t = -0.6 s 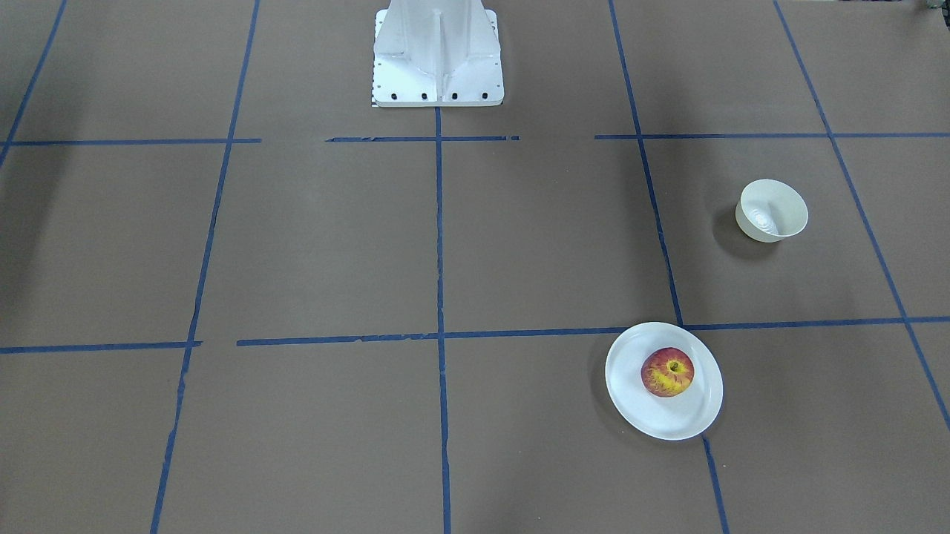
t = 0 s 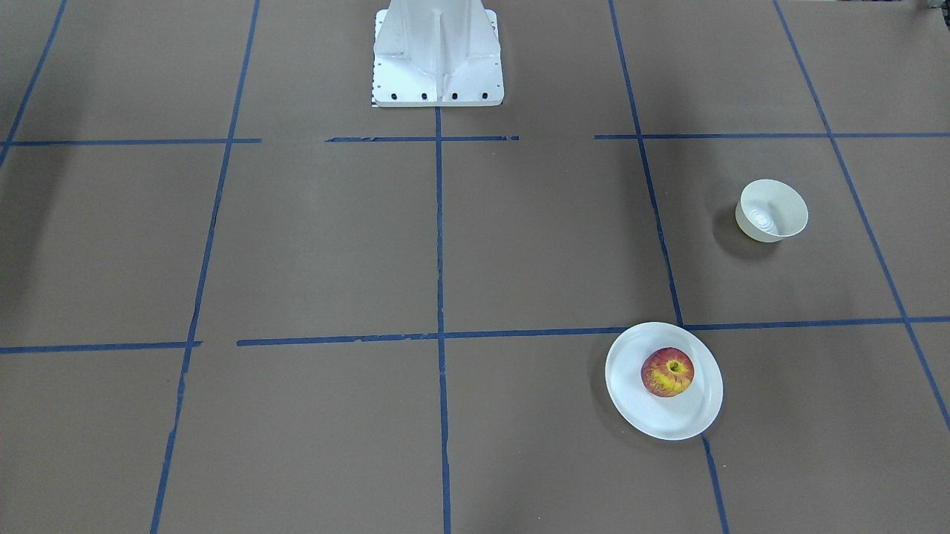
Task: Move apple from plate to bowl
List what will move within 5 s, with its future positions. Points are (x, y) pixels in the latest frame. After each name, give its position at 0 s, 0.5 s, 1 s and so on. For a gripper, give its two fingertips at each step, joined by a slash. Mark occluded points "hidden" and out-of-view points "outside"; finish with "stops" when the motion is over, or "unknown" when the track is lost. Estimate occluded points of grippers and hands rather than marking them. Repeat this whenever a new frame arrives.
red and yellow apple: (668, 372) (668, 372) (668, 372) (668, 372) (668, 372) (668, 372) (668, 373) (671, 373) (697, 351) (725, 327) (768, 276)
robot's left gripper: outside outside outside/(944, 215) (840, 305)/(780, 300) (744, 361)/(688, 364) (711, 373)/(658, 378) (691, 367)/(640, 372) (692, 374)/(645, 379) (692, 376)/(652, 380) (744, 326)/(702, 329) (811, 238)/(769, 237)

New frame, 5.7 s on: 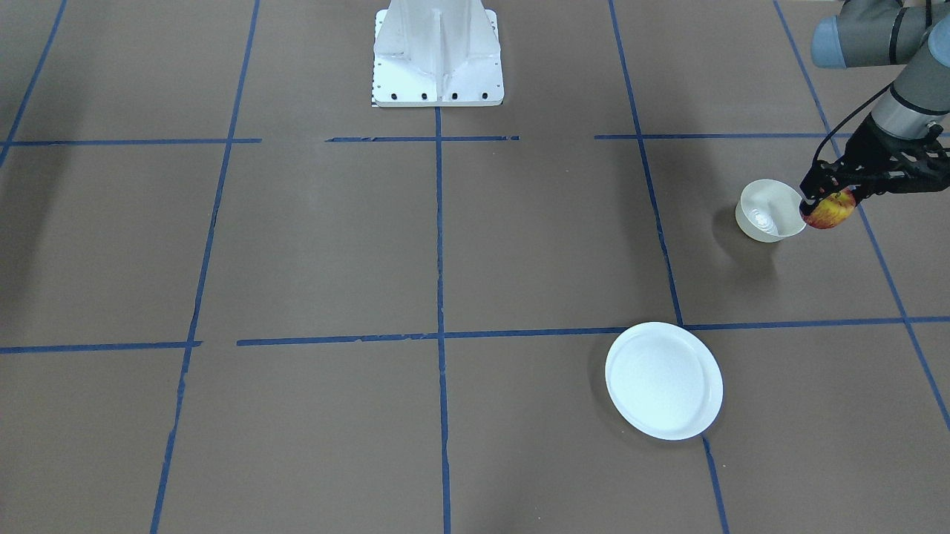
red and yellow apple: (828, 206) (800, 214) (786, 212) (773, 208) stops
robot's left gripper: (839, 212)/(802, 214) (809, 220)/(774, 222) (796, 216)/(762, 218) (789, 214)/(754, 215) (793, 210)/(749, 210) (827, 202)/(780, 196) outside/(918, 178) outside stops

